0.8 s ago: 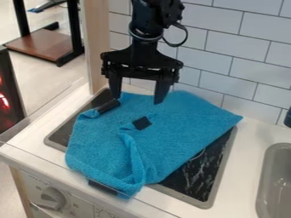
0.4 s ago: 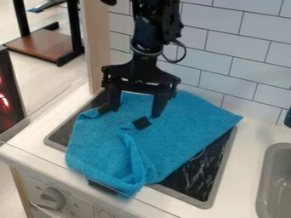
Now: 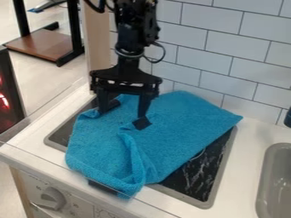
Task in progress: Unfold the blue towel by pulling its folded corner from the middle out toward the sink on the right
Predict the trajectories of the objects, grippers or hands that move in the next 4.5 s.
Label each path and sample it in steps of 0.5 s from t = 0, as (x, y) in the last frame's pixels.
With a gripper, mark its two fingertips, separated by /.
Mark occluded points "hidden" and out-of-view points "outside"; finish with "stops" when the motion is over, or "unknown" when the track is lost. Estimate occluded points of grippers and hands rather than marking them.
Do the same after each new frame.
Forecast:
blue towel: (145, 137) (145, 137) (145, 137) (144, 137) (143, 137) (145, 139) (149, 142) (152, 145) (154, 146) (156, 147)
black robot gripper: (102, 114)/(141, 118) (106, 121)/(142, 125) (111, 128)/(145, 132) (119, 127)/(141, 130) (127, 127)/(137, 128) (156, 135)/(162, 136) (199, 149)/(205, 151) (233, 161)/(241, 163) (228, 162)/(250, 168) (224, 163)/(256, 172)

